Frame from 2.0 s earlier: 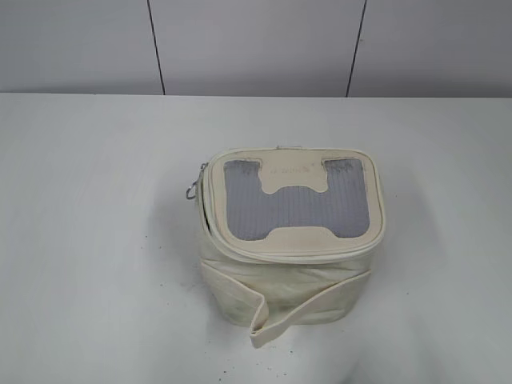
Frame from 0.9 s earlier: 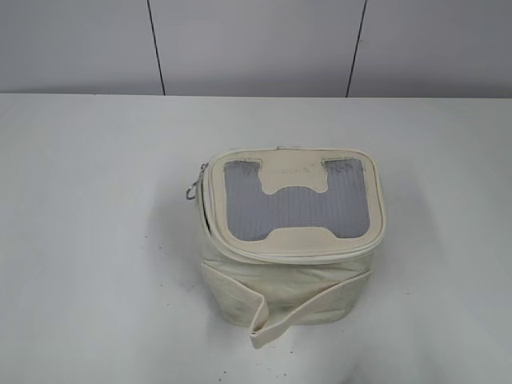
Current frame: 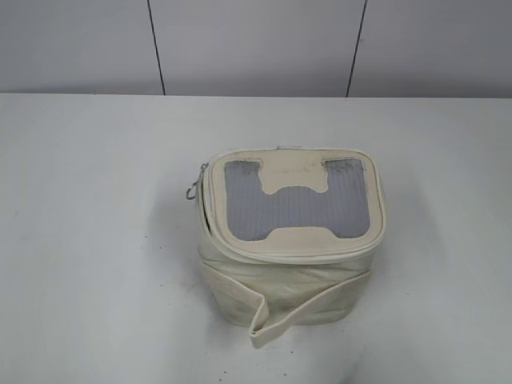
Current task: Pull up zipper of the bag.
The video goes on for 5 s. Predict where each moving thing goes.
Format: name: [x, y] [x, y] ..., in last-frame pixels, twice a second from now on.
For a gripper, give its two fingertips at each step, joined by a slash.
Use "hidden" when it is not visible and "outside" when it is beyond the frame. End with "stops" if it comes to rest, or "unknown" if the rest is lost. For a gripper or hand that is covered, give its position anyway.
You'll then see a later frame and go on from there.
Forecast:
robot's left gripper: outside outside [60, 172]/[74, 178] [117, 190]/[129, 195] [135, 176]/[149, 180] [152, 186]/[166, 194] [151, 182]/[166, 191] [154, 179]/[169, 189] [162, 165]/[180, 193] [177, 153]/[189, 191] [180, 161]/[189, 189]
robot's right gripper: outside outside [387, 161]/[413, 130] [274, 109]/[288, 94] [241, 132]/[254, 117] [246, 144]/[259, 132] [250, 159]/[264, 148] [251, 156]/[256, 151] [252, 155]/[253, 154] stops

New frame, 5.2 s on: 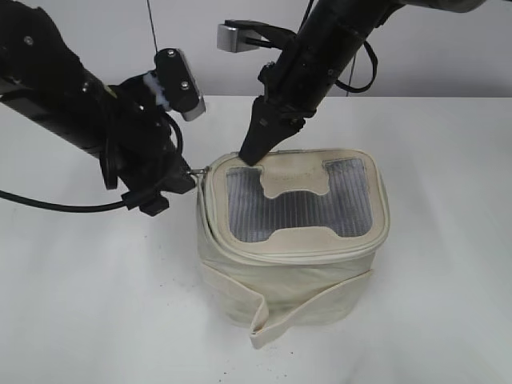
metal ring zipper pull: [191, 174] [196, 181] [193, 206] [230, 262] [300, 282] [319, 283] [298, 295] [298, 287] stops
robot's left gripper: [184, 173]/[188, 184] [185, 193]/[185, 193] [180, 220]/[180, 220] [199, 287]/[199, 287] [305, 302]/[305, 302] [331, 303]/[331, 303] [301, 268]/[334, 302] [227, 127]/[257, 138] [267, 117]/[292, 124] [298, 137]/[321, 139] [319, 162]/[333, 164]
robot's right gripper: [252, 155]/[253, 154] [252, 154]/[253, 154] [252, 155]/[253, 154] [253, 154]/[254, 154] [251, 155]/[252, 154] [250, 154]/[251, 154] [259, 137]/[275, 130] [348, 75]/[368, 70] [416, 124]/[437, 120] [426, 186]/[445, 178] [397, 191]/[412, 183]

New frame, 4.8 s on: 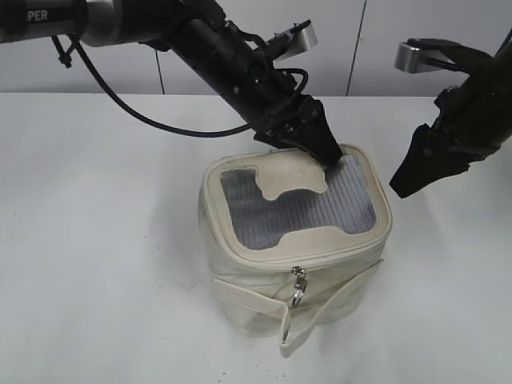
cream bag with mesh lid: [294, 239] [294, 241] [294, 241] [294, 241] [294, 242] [299, 244] [302, 245] stops
metal ring zipper pull: [298, 288] [300, 286] [299, 287] [297, 290] [296, 293] [293, 297] [289, 300] [290, 300] [290, 302] [288, 304] [285, 304]
metal ring zipper pull: hidden hidden hidden hidden hidden hidden hidden hidden [400, 218] [407, 224] [387, 258]
robot's left gripper: [311, 159]/[334, 162] [323, 167]/[325, 167] [323, 167]/[325, 168] [323, 161]/[325, 161] [327, 162]/[329, 163] [347, 173]/[349, 173] stops
robot's right gripper: [401, 188]/[417, 180] [388, 199]/[402, 190] [366, 186]/[371, 181] [387, 185]/[387, 185] [415, 192]/[415, 192] [438, 202]/[441, 200] [397, 220]/[413, 207] [377, 201]/[380, 199] [400, 216]/[400, 216] [419, 227]/[419, 227] [437, 286]/[437, 286]

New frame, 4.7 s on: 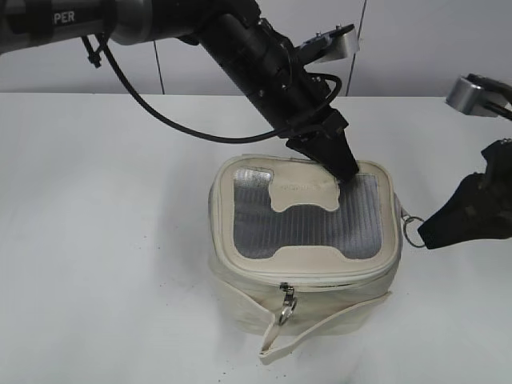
metal ring zipper pull: [411, 228] [373, 276] [312, 309] hidden [327, 306] stops
robot's left gripper: [348, 174]/[350, 174] [348, 174]/[350, 174] [348, 174]/[350, 175] [348, 175]/[350, 175] [333, 142]/[353, 150] [231, 23]/[258, 38] outside outside outside stops
robot's right gripper: [429, 237]/[429, 237] [431, 313]/[431, 312] [304, 341]/[305, 341] [300, 335]/[310, 326] [386, 253]/[435, 229] [510, 241]/outside outside stops

